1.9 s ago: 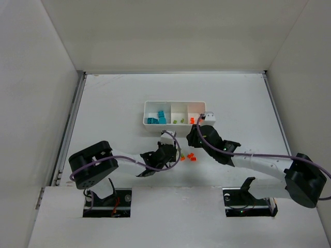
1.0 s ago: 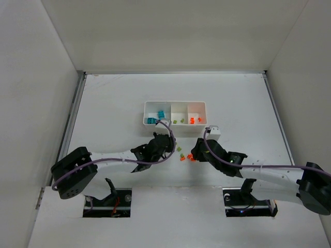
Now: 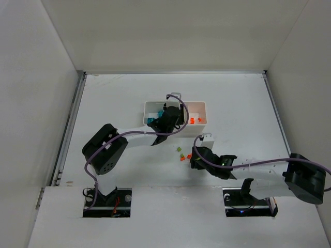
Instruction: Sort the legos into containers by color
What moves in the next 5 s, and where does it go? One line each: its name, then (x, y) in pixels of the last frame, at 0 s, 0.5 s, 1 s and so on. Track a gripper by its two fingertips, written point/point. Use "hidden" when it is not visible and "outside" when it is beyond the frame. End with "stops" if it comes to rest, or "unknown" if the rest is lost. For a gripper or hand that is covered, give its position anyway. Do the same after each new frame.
small green lego: (179, 149) (179, 149) (179, 149) (179, 149) hidden hidden hidden hidden hidden (176, 123) (176, 123)
robot's left gripper: (176, 112)/(182, 113) (166, 126)/(172, 127) (166, 143)/(172, 144) (169, 147)/(175, 148) (175, 147)/(181, 149) (178, 147)/(182, 148) (178, 138)/(181, 139) (178, 112)/(182, 113) (175, 113)/(182, 114) (164, 130)/(170, 130) (164, 140)/(171, 141)
robot's right gripper: (191, 160)/(198, 159) (191, 158)/(194, 158) (192, 141)/(196, 141) (192, 116)/(199, 116) (190, 127)/(196, 127) (191, 140)/(198, 140) (193, 149)/(199, 149) (191, 156)/(196, 155) (188, 159)/(193, 158) (185, 157)/(189, 156) (185, 155)/(189, 154)

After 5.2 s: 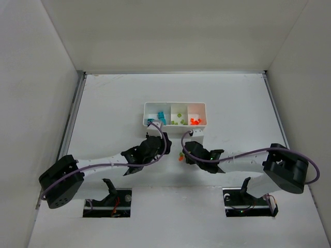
small green lego: (181, 154) (181, 154) (181, 154) hidden hidden hidden hidden hidden (180, 123) stops
robot's left gripper: (164, 141)/(171, 142) (171, 149)/(178, 151) (173, 153)/(182, 157) (179, 151)/(186, 154) (180, 151)/(184, 153) (180, 142)/(183, 143) (178, 114)/(182, 115) (171, 112)/(183, 112) (159, 110)/(177, 109) (145, 120)/(163, 118) (131, 127)/(149, 123)
robot's right gripper: (186, 155)/(189, 154) (196, 131)/(199, 130) (195, 115)/(202, 115) (194, 127)/(200, 127) (198, 137)/(204, 138) (195, 146)/(200, 146) (188, 155)/(193, 154) (183, 159)/(190, 156) (177, 159)/(183, 156) (178, 158)/(182, 156) (180, 145)/(184, 144)

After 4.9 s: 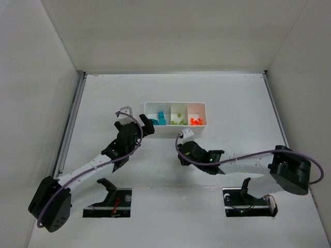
robot's left gripper: (134, 125)/(152, 121) (127, 130)/(144, 125) (126, 132)/(143, 127) (128, 132)/(145, 127) (129, 132)/(145, 127) (129, 132)/(145, 127) (129, 132)/(146, 127) (129, 132)/(146, 127) (130, 132)/(146, 127) (130, 132)/(147, 127) (122, 134)/(138, 127)
robot's right gripper: (179, 156)/(182, 154) (192, 120)/(196, 119) (193, 122)/(198, 121) (188, 153)/(193, 152) (188, 154)/(193, 153) (189, 154)/(195, 152) (190, 156)/(196, 155) (189, 153)/(193, 152) (190, 151)/(192, 151) (193, 142)/(195, 141) (194, 116)/(201, 116)

